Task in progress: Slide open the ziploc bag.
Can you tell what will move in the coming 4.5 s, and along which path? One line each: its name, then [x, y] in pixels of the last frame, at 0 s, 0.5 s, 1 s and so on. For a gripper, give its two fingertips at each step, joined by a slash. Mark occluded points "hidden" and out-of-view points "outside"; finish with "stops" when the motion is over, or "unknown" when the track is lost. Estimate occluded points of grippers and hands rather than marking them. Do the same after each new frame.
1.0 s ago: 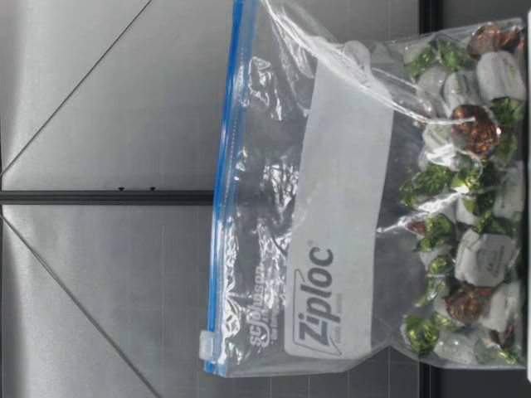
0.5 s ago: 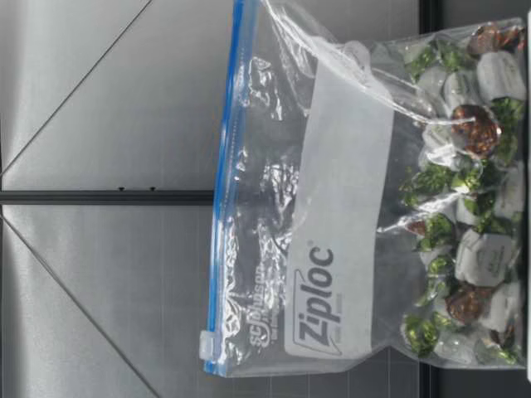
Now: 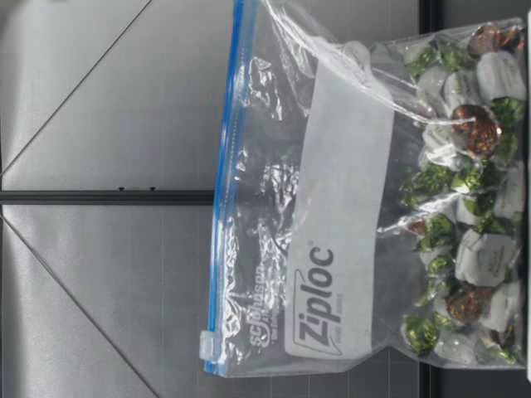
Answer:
robot's left gripper: outside outside [243, 396]/outside outside outside outside outside outside outside outside
robot's right gripper: outside [41, 272]/[105, 246] [120, 333]/[171, 297] [138, 357]/[188, 318] [189, 369]/[228, 329] [218, 343]/[228, 332] [218, 263]/[223, 260] [232, 157]/[235, 158] [233, 57]/[236, 61] [245, 1]/[248, 7]

